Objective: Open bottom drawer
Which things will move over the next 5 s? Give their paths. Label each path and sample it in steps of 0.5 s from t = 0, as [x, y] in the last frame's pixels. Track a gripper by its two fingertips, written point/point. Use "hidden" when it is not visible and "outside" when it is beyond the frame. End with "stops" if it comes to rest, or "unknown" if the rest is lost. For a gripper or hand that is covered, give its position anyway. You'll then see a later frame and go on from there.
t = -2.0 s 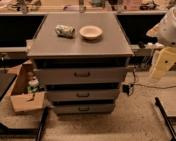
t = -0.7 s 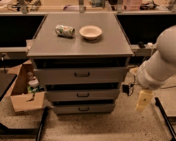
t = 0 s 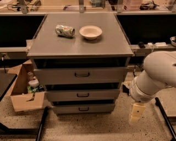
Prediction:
robot gripper with yellow fingers: [123, 83]/[132, 124] [121, 85]/[129, 124] [111, 91]/[119, 126] [101, 97]/[109, 129] [100, 100]/[108, 132] [99, 104]/[107, 135] [97, 107]/[103, 137] [97, 108]/[102, 136] [97, 109]/[101, 134] [99, 108]/[101, 131] [99, 106]/[101, 129]

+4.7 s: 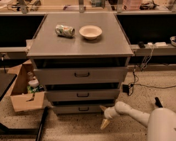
grey bottom drawer with black handle: [83, 107] [83, 107] [83, 107] [83, 107] [83, 107] [83, 109] [83, 110] stops
robot gripper with yellow fingers: [100, 106]/[101, 129] [99, 106]/[101, 129] [99, 104]/[101, 126] [98, 101]/[102, 122] [97, 102]/[100, 119] [96, 105]/[97, 115] [95, 108]/[96, 116] [95, 110]/[96, 118] [94, 107]/[97, 122] [94, 104]/[99, 126] [94, 107]/[99, 128]

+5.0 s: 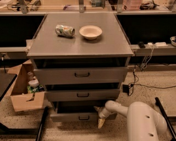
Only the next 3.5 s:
grey bottom drawer with black handle: [83, 112] [84, 113] [84, 115] [84, 118] [84, 121] stops
robot gripper with yellow fingers: [94, 107]/[99, 128] [93, 112]/[98, 131] [93, 118]/[96, 131] [92, 124]/[94, 132] [92, 128]/[94, 137] [92, 128]/[94, 137] [92, 128]/[94, 137] [92, 129]/[95, 139]

